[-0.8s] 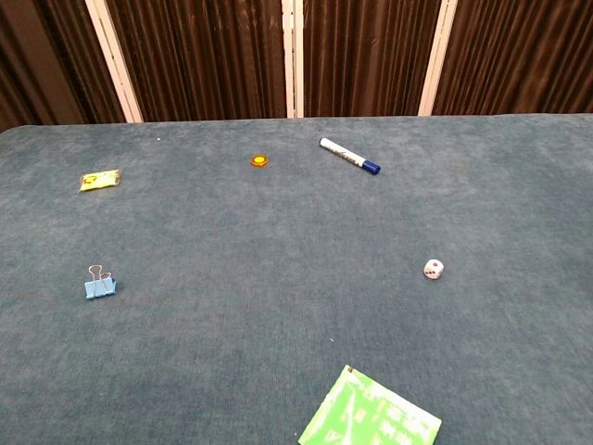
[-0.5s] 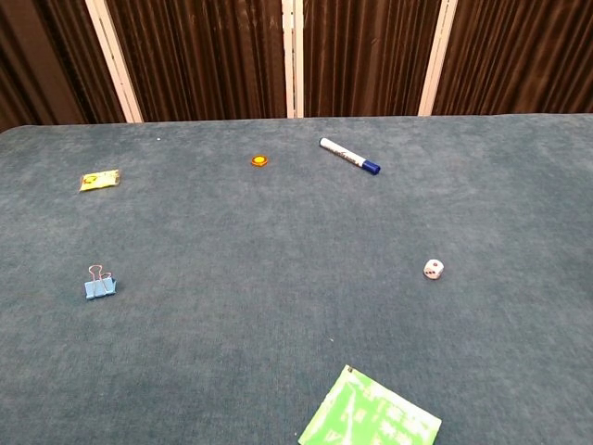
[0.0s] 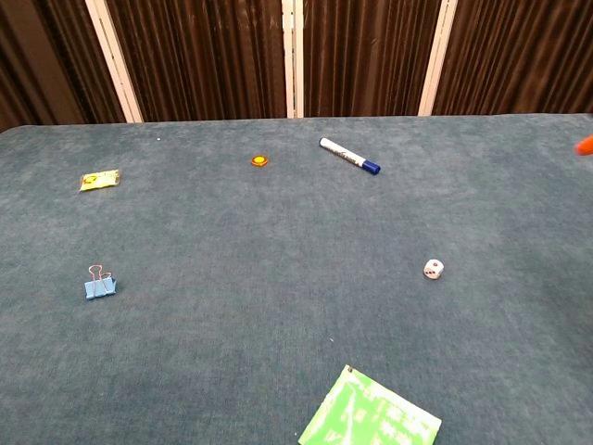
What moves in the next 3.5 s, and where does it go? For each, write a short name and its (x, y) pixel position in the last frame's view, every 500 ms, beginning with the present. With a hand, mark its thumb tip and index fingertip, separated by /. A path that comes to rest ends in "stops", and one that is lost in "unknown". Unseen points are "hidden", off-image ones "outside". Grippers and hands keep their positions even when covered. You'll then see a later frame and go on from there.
white die: (434, 269) (434, 269) (434, 269) (434, 269) (434, 269) (433, 264) (447, 197) (410, 221)
robot hand with orange fingertips: (591, 218)/(577, 150) (476, 257)/(435, 204) (439, 273)/(412, 238) (445, 280)/(429, 253) (441, 285)/(426, 260) (434, 272)/(428, 258) (447, 206)/(441, 189) (489, 201)/(451, 147)

